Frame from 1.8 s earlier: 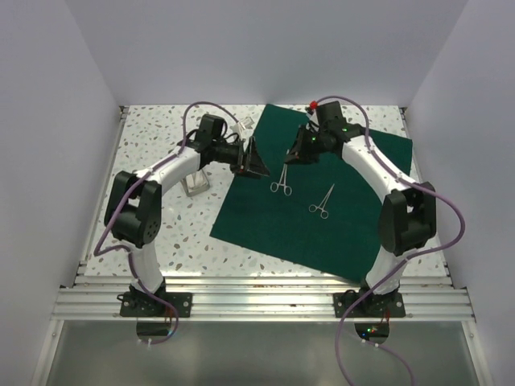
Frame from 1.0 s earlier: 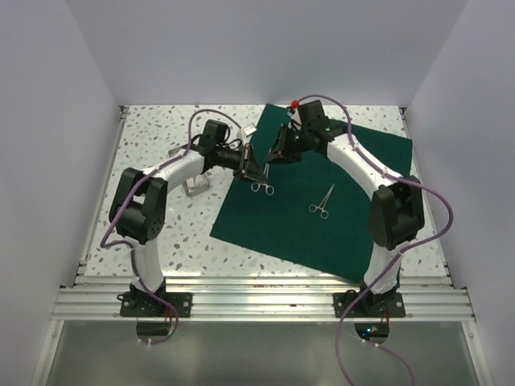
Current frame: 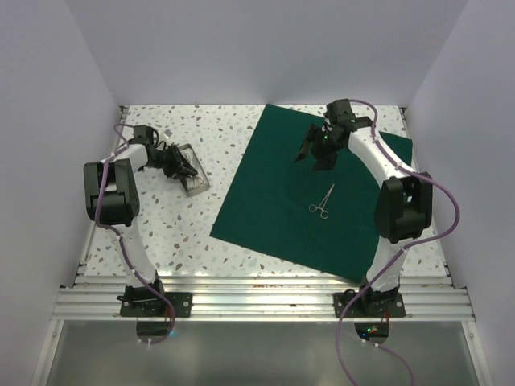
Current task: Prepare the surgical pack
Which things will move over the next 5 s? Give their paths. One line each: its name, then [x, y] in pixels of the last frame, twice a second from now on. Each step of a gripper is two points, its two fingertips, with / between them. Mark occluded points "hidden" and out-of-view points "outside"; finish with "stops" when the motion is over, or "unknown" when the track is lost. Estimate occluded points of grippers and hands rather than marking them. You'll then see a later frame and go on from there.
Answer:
steel ring-handled forceps: [323, 203] [323, 203] [323, 203] [323, 203] [323, 203] [324, 203] [325, 197] [292, 183] [254, 172] [206, 171] [192, 173]
robot's left gripper: [194, 175]/[197, 172] [184, 172]/[194, 165] [183, 169]/[193, 162] [207, 176]/[217, 171] [208, 174]/[218, 169] [211, 173]/[221, 168] [217, 171]/[227, 165] [255, 174]/[263, 170] [262, 179]/[263, 179] [208, 171]/[208, 171] [194, 178]/[197, 175]
robot's right gripper: [296, 161]/[312, 169] [299, 170]/[316, 177] [312, 183]/[326, 187] [322, 185]/[334, 189] [326, 191]/[333, 193] [330, 191]/[331, 192] [330, 183]/[331, 184] [277, 161]/[279, 161] [264, 154]/[266, 154] [295, 152]/[309, 159] [295, 162]/[309, 169]

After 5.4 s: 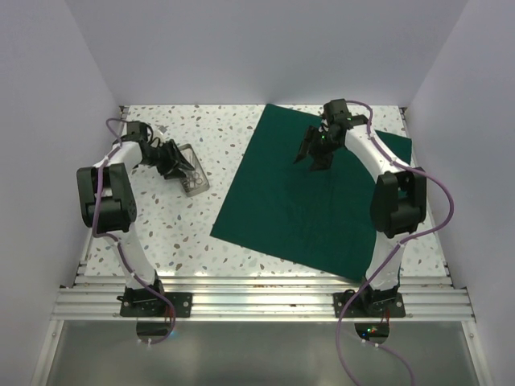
steel ring-handled forceps: [192, 170] [192, 170] [192, 170] [189, 169] [212, 170] [247, 189] [266, 202] [266, 203] [267, 203] [277, 201] [296, 193]
steel ring-handled forceps: [192, 173] [192, 173] [192, 173] [189, 172] [211, 173] [247, 192] [265, 206] [265, 206] [267, 206] [276, 204] [296, 196]
metal instrument tray: [190, 170] [190, 170] [190, 170] [188, 170] [210, 170] [246, 188] [265, 202] [264, 202] [266, 202] [275, 200] [294, 192]
robot's left gripper: [186, 175]/[193, 169] [172, 161]/[181, 155] [172, 172]/[178, 168] [178, 173]/[178, 173] [193, 172]/[193, 172] [254, 190]/[254, 190] [254, 198]/[258, 198] [249, 200]/[259, 200] [233, 207]/[241, 206] [232, 215]/[239, 215] [233, 216]/[239, 215]
robot's right gripper: [295, 162]/[309, 169] [295, 162]/[309, 170] [294, 163]/[308, 171] [294, 165]/[308, 172] [294, 168]/[309, 175] [293, 175]/[308, 182] [282, 182]/[297, 187] [277, 196]/[290, 200] [279, 205]/[285, 206] [285, 205]/[285, 205] [310, 187]/[311, 187]

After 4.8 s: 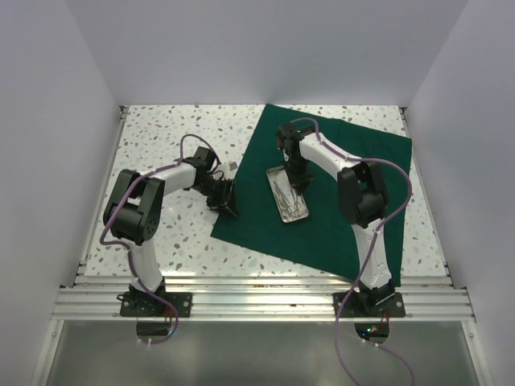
steel ring-handled forceps: [289, 195] [312, 189] [312, 189] hidden hidden [319, 206] [319, 206] [318, 205] [297, 195] [278, 186] [277, 186]
steel ring-handled forceps: [289, 198] [313, 192] [313, 192] hidden hidden [320, 209] [320, 209] [319, 209] [299, 198] [280, 188] [278, 188]
metal instrument tray: [287, 194] [310, 188] [311, 188] [310, 190] [311, 196] [316, 205] [316, 206] [315, 205] [295, 196] [275, 187] [274, 187]
green surgical drape: [319, 194] [319, 194] [319, 194] [318, 196] [318, 201] [324, 209] [324, 209] [323, 209] [302, 198] [281, 189] [280, 188]
robot's left gripper: [232, 216]/[239, 215] [232, 216]/[239, 215] [215, 201]/[223, 201] [198, 195]/[206, 193] [197, 193]/[205, 191] [229, 175]/[235, 173] [255, 174]/[259, 173] [249, 182]/[254, 182] [228, 181]/[233, 180] [202, 186]/[207, 185] [209, 182]/[215, 180]
robot's right gripper: [301, 193]/[301, 193] [322, 186]/[325, 184] [295, 170]/[301, 168] [249, 188]/[249, 188] [252, 226]/[252, 226] [297, 185]/[297, 185] [355, 186]/[355, 186] [342, 201]/[347, 203] [316, 185]/[328, 187] [288, 172]/[302, 174] [296, 174]/[316, 178]

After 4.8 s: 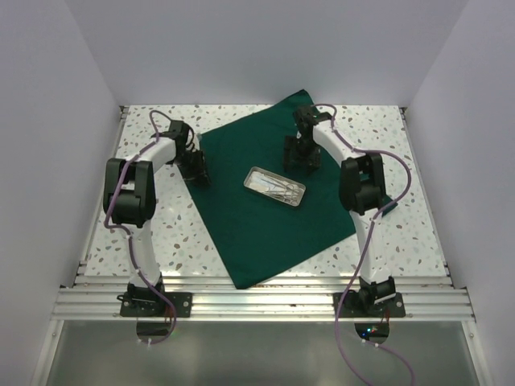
robot's left gripper: [204, 185]/[211, 183] [222, 181]/[226, 179] [240, 187]/[244, 185] [241, 188]/[244, 186] [241, 188]/[244, 187] [240, 188]/[244, 186] [221, 176]/[227, 173] [175, 167]/[181, 164] [165, 185]/[171, 181] stops
robot's right gripper: [287, 171]/[307, 174] [313, 189]/[318, 190] [309, 199]/[309, 199] [304, 191]/[304, 191] [304, 192]/[304, 192] [303, 193]/[304, 193] [319, 178]/[334, 179] [251, 236]/[265, 221] [241, 274]/[249, 255] [245, 285]/[250, 271] [249, 274]/[250, 274]

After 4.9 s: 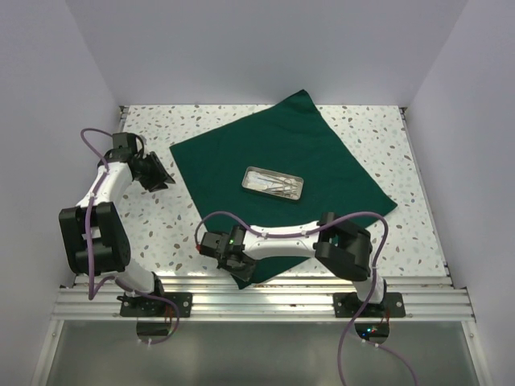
green surgical drape: [280, 188] [281, 182] [282, 175] [283, 167] [283, 163] stops
robot's left gripper: [167, 186]/[173, 182] [168, 185]/[174, 181] [171, 178]/[177, 174] [173, 180]/[178, 175] [174, 180]/[180, 176] [175, 181]/[180, 176] [175, 181]/[180, 177] [175, 180]/[180, 175] [174, 178]/[180, 174] [175, 178]/[180, 174] [197, 162]/[199, 160]
robot's right gripper: [249, 275]/[250, 274] [264, 230]/[264, 230] [274, 172]/[274, 172] [283, 152]/[283, 152] [290, 147]/[290, 147] [290, 147]/[290, 147] [287, 144]/[287, 144] [287, 149]/[287, 149] [286, 141]/[286, 141] [285, 139]/[291, 138] [300, 141]/[310, 142]

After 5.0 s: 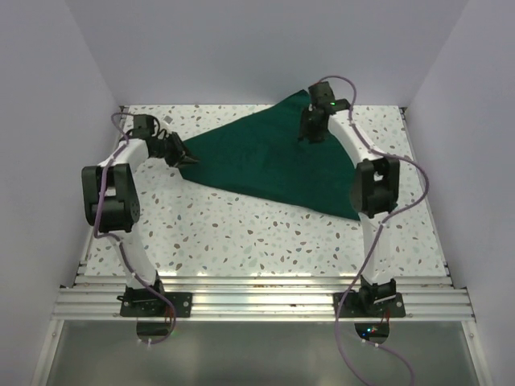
robot's left gripper: [197, 162]/[199, 160] [202, 159]/[203, 158] [197, 174]/[198, 173] [190, 192]/[190, 191] [208, 185]/[208, 184] [224, 205]/[224, 204] [219, 208]/[220, 208] [200, 206]/[200, 205] [181, 203]/[183, 202] [158, 173]/[168, 167] [154, 181]/[164, 175]
robot's right gripper: [300, 141]/[310, 142] [330, 188]/[330, 188] [332, 196]/[332, 196] [344, 202]/[344, 203] [323, 201]/[324, 201] [312, 211]/[313, 211] [318, 215]/[319, 215] [340, 214]/[341, 215] [359, 216]/[360, 216] [346, 183]/[355, 187] [334, 180]/[344, 185]

